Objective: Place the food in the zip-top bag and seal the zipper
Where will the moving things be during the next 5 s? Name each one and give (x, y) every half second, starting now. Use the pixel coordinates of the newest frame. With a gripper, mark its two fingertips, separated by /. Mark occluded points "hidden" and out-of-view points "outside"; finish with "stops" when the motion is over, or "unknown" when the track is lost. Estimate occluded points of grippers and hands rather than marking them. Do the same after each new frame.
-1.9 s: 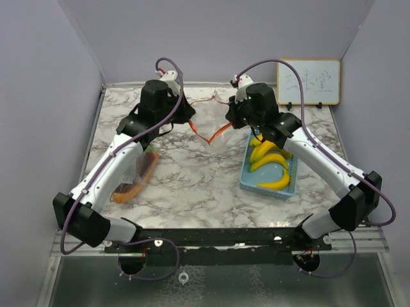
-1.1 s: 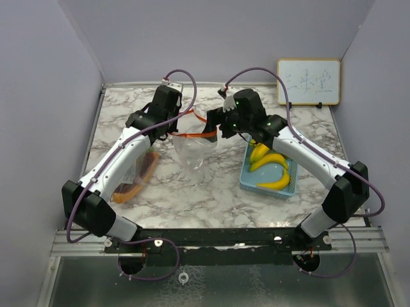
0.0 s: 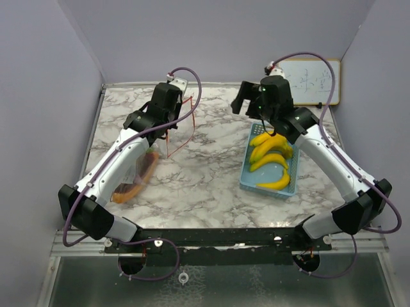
clear zip-top bag with orange zipper: (179, 128) (191, 131) (193, 131) (193, 132) (193, 132) (194, 131) (195, 130) (195, 131) (194, 136) (194, 139) (192, 146)
bunch of yellow bananas: (269, 147) (269, 147) (270, 148) (269, 146) (245, 122) (232, 127) (223, 143) (220, 147) (220, 145) (221, 146) (224, 144)
robot's left gripper: (170, 117)/(170, 117) (186, 121)/(186, 121) (189, 121)/(189, 121) (189, 123)/(189, 123) (190, 123)/(190, 123) (197, 129)/(197, 129) (199, 122)/(199, 122) (197, 123)/(197, 123) (196, 137)/(196, 137) (203, 130)/(203, 130) (198, 140)/(198, 140)
robot's right gripper: (233, 104)/(256, 108) (259, 134)/(281, 145) (252, 143)/(272, 155) (264, 147)/(273, 152) (251, 127)/(260, 128) (236, 144)/(234, 139) (236, 157)/(232, 154) (229, 148)/(229, 144) (231, 148)/(231, 144) (233, 155)/(229, 152) (230, 153)/(233, 150)

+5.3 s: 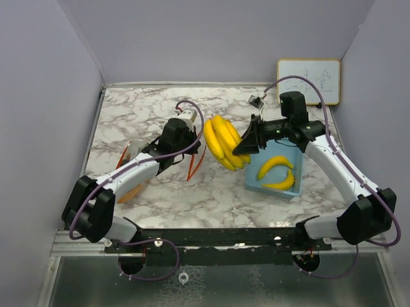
clear zip-top bag with orange zipper: (191, 151) (201, 145) (204, 146) (196, 147) (194, 146) (196, 141) (197, 137) (193, 132) (197, 130) (201, 130) (202, 128)
bunch of yellow bananas: (225, 142) (223, 155) (221, 160) (223, 154) (224, 150) (220, 149) (218, 147) (221, 140) (220, 142) (216, 147) (215, 142)
robot's left gripper: (200, 143)/(200, 143) (211, 139)/(211, 139) (208, 139)/(208, 139) (197, 140)/(197, 140) (199, 140)/(199, 140) (203, 137)/(203, 137) (197, 126)/(197, 126) (201, 124)/(201, 124) (196, 127)/(196, 127) (202, 124)/(202, 124) (198, 128)/(198, 128)
robot's right gripper: (233, 151)/(234, 147) (236, 163)/(233, 161) (233, 166)/(231, 164) (232, 161)/(234, 159) (239, 157)/(234, 153) (232, 153)/(228, 151) (226, 153)/(225, 151) (225, 147)/(227, 144) (235, 151)/(232, 144) (231, 153)/(226, 150) (232, 165)/(228, 165)

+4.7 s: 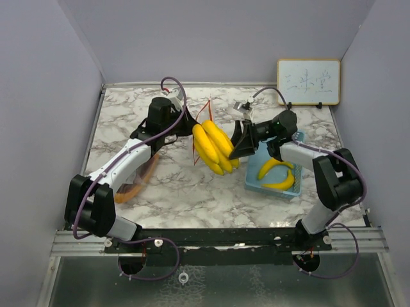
clear zip-top bag with orange zipper: (202, 131) (202, 125) (206, 120) (215, 121) (218, 124) (215, 124) (215, 136) stops
bunch of yellow bananas: (214, 147) (217, 138) (213, 132) (216, 126) (216, 124) (212, 126) (213, 135) (211, 141) stops
single yellow banana: (275, 163) (275, 163) (275, 163) (275, 163) (275, 163) (275, 163) (275, 163) (275, 164) (264, 157) (234, 136) (226, 140)
robot's left gripper: (202, 126)/(202, 126) (197, 128)/(197, 128) (203, 124)/(203, 124) (212, 132)/(212, 132) (214, 111)/(214, 111) (208, 121)/(208, 121) (209, 127)/(209, 127) (209, 130)/(209, 130) (207, 134)/(207, 134) (208, 134)/(208, 134) (210, 128)/(210, 128)
robot's right gripper: (229, 157)/(224, 154) (226, 145)/(225, 144) (215, 134)/(219, 135) (217, 115)/(224, 120) (218, 106)/(235, 109) (250, 143)/(273, 146) (258, 163)/(280, 172) (258, 163)/(273, 170) (270, 155)/(274, 156) (234, 143)/(234, 142) (228, 152)/(228, 152)

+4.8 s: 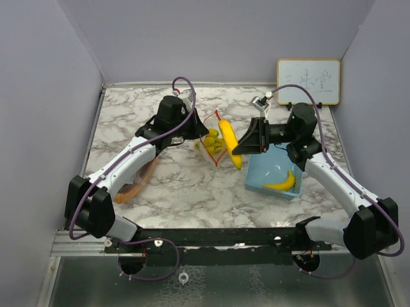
single yellow banana: (230, 143) (221, 137) (217, 131) (217, 127) (217, 129) (217, 134) (218, 139) (230, 157) (231, 179) (229, 183) (229, 183)
robot's right gripper: (233, 151)/(232, 150) (222, 147)/(222, 147) (217, 134)/(217, 135) (218, 130)/(218, 130) (217, 134)/(217, 135) (216, 127)/(218, 131) (216, 129)/(222, 134) (223, 136)/(226, 138) (231, 138)/(238, 138) (228, 137)/(236, 137) (227, 128)/(228, 128)

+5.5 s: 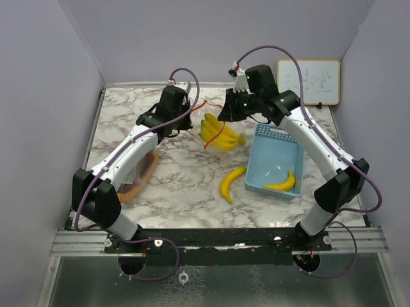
clear zip-top bag with orange zipper: (217, 128) (217, 136) (218, 139) stops
bunch of yellow bananas: (220, 133) (218, 141) stops
single yellow banana: (283, 184) (283, 184) (283, 184) (283, 184) (281, 182) (277, 165) (244, 126) (225, 124) (218, 137) (222, 144) (223, 145)
light blue plastic basket: (275, 162) (275, 162) (275, 162) (275, 162) (275, 162) (276, 170) stops
robot's left gripper: (190, 122)/(190, 122) (198, 135)/(198, 135) (202, 131)/(202, 131) stops
robot's right gripper: (219, 118)/(220, 118) (226, 136)/(235, 134) (255, 142)/(276, 144) (270, 176)/(292, 182) (268, 179)/(288, 187) (277, 174)/(281, 176) (250, 119)/(256, 120) (216, 106)/(222, 105) (216, 131)/(225, 126) (218, 131)/(241, 121) (218, 187)/(238, 180)

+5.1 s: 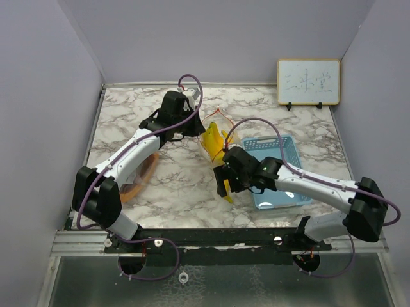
clear zip-top bag with orange zipper: (218, 139) (218, 139) (217, 139) (215, 141) (213, 142) (212, 142) (213, 144) (214, 145) (214, 146) (219, 141) (224, 137)
single yellow banana: (229, 182) (229, 182) (228, 164) (213, 142) (211, 131) (218, 142) (221, 148) (222, 151) (222, 152) (229, 144) (234, 137)
single yellow banana: (223, 145) (223, 145) (222, 145) (221, 146) (219, 147) (218, 146) (217, 144) (218, 144) (220, 145) (223, 139) (224, 136)
robot's left gripper: (205, 130)/(205, 130) (204, 131)/(204, 131) (204, 130)/(204, 130) (203, 131)/(203, 131) (202, 131)/(202, 131) (202, 132)/(202, 132) (202, 131)/(202, 131) (203, 131)/(203, 131) (205, 130)/(206, 130) (182, 110)/(202, 123) (193, 115)/(206, 138)
robot's right gripper: (219, 191)/(238, 184) (223, 195)/(229, 194) (227, 181)/(229, 181) (204, 153)/(206, 152) (206, 138)/(209, 137) (207, 149)/(218, 146) (208, 104)/(226, 105) (217, 116)/(229, 118) (220, 120)/(222, 120) (218, 102)/(220, 101) (204, 120)/(205, 118)

